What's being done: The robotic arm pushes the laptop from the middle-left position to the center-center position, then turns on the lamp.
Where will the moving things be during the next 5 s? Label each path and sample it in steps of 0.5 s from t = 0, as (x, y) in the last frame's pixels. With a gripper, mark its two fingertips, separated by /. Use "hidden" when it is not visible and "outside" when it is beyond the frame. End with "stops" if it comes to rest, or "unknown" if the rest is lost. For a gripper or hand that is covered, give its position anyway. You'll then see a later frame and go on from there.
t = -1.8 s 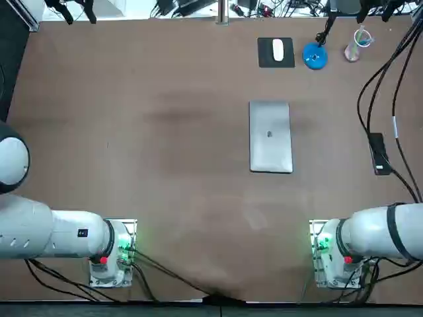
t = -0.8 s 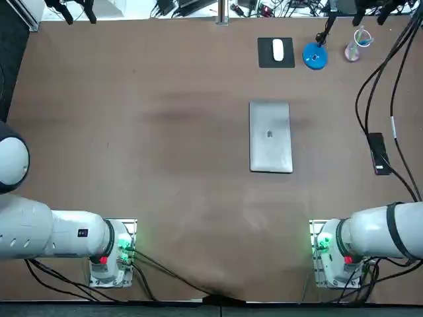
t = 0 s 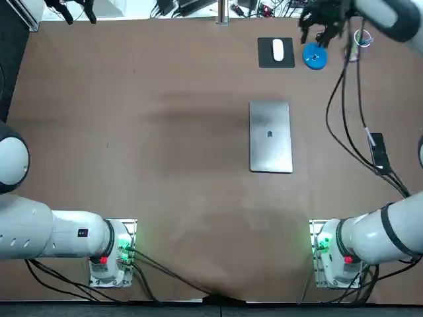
silver laptop: (270, 137) (270, 137) (270, 137) (270, 137) (270, 137) (270, 137) (271, 137) (273, 137) (274, 137) (283, 136) (293, 135)
right gripper: (303, 42)/(324, 47) (273, 65)/(290, 77) (253, 84)/(263, 101) (247, 97)/(251, 115) (247, 107)/(248, 124) (247, 117)/(247, 133) (248, 121)/(248, 137) (251, 123)/(250, 139) (253, 125)/(253, 140) (262, 125)/(261, 141) (272, 125)/(271, 141)

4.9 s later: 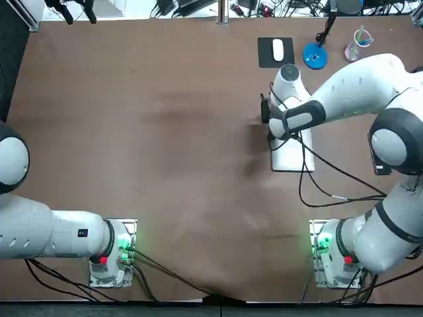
silver laptop: (291, 135) (303, 135) (308, 136) stops
right gripper: (270, 125)/(270, 141) (282, 125)/(280, 141) (288, 127)/(287, 142) (289, 119)/(289, 134) (283, 98)/(290, 114) (280, 74)/(291, 89) (285, 59)/(292, 69) (293, 53)/(297, 59) (301, 52)/(303, 55) (308, 52)/(310, 54) (311, 54)/(313, 55)

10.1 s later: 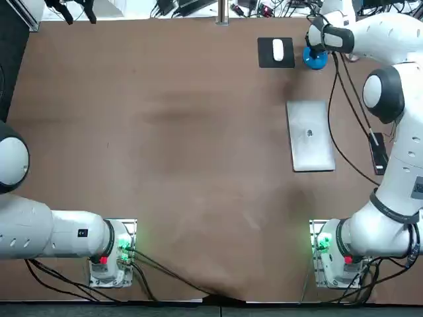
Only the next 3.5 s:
right gripper: (313, 57)/(315, 58) (313, 57)/(315, 58) (306, 52)/(311, 54) (301, 45)/(312, 46) (314, 33)/(332, 32) (327, 20)/(349, 19) (340, 17)/(363, 16) (346, 19)/(369, 18)

